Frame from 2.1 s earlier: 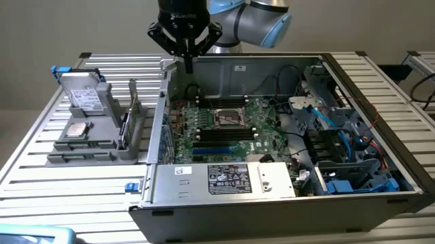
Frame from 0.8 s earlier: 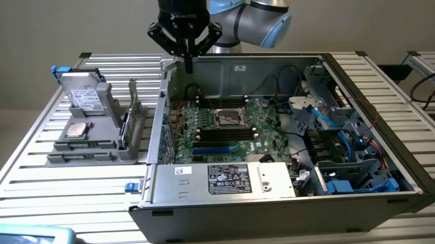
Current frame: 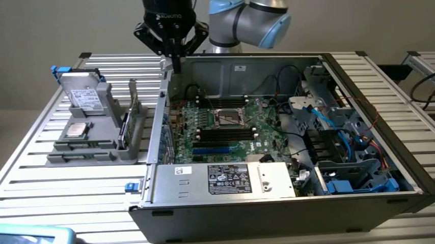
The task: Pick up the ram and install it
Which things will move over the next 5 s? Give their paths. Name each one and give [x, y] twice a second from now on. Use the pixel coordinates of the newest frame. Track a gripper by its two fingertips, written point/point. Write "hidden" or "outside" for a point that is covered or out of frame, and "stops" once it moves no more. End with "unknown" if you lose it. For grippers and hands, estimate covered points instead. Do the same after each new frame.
gripper: [177, 71]/[177, 71] [166, 72]/[166, 72] [155, 73]/[154, 73] [143, 76]/[143, 76] [133, 79]/[132, 79] [122, 83]/[122, 83] [112, 87]/[112, 87] [102, 91]/[102, 91] [93, 94]/[92, 94] [83, 98]/[83, 98] [74, 101]/[74, 101]

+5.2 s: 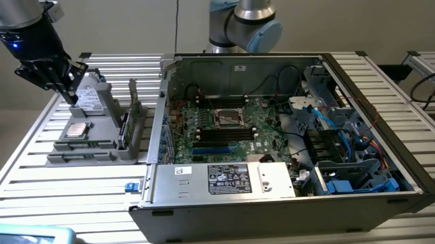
gripper: [74, 102]/[73, 102] [73, 102]/[73, 102] [73, 102]/[73, 102] [73, 102]/[73, 102] [72, 102]/[72, 102] [72, 103]/[72, 103] [72, 104]/[71, 104] [69, 105]/[69, 105] [71, 105]/[66, 105] [75, 104]/[61, 105] [74, 104]/[61, 106]

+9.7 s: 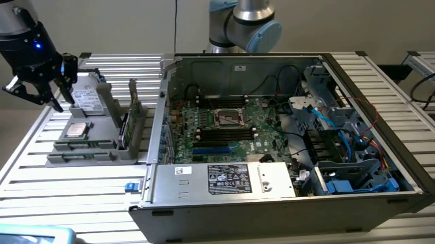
gripper: [70, 103]/[59, 110] [69, 103]/[59, 110] [69, 103]/[60, 111] [68, 103]/[60, 111] [67, 103]/[60, 111] [67, 104]/[61, 113] [67, 109]/[61, 118] [66, 114]/[61, 123] [66, 118]/[62, 127] [66, 123]/[61, 133] [64, 131]/[60, 141]

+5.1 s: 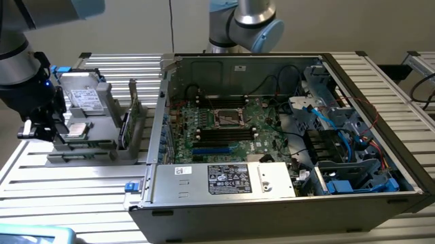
gripper: [64, 133]/[60, 143] [63, 137]/[59, 147] [65, 138]/[61, 148] [67, 141]/[63, 151] [70, 143]/[67, 153] [74, 145]/[71, 155] [77, 148]/[74, 158] [80, 149]/[77, 159] [82, 150]/[79, 160] stops

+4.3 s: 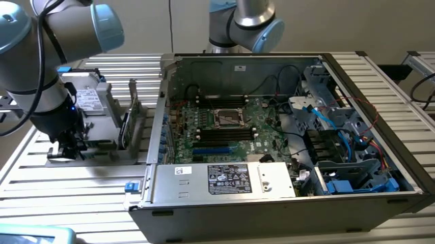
green RAM stick: [81, 157] [81, 157] [81, 157] [81, 157] [77, 153] [74, 149] [71, 146] [66, 141] [62, 135] [57, 128] [52, 123]
gripper: [82, 151]/[79, 160] [82, 151]/[79, 160] [82, 154]/[80, 158] [81, 155]/[81, 157] [81, 156]/[81, 157] [78, 152]/[78, 154] [73, 147]/[73, 148] [69, 141]/[68, 142] [64, 134]/[64, 136] [60, 128]/[59, 129] [55, 121]/[54, 122]

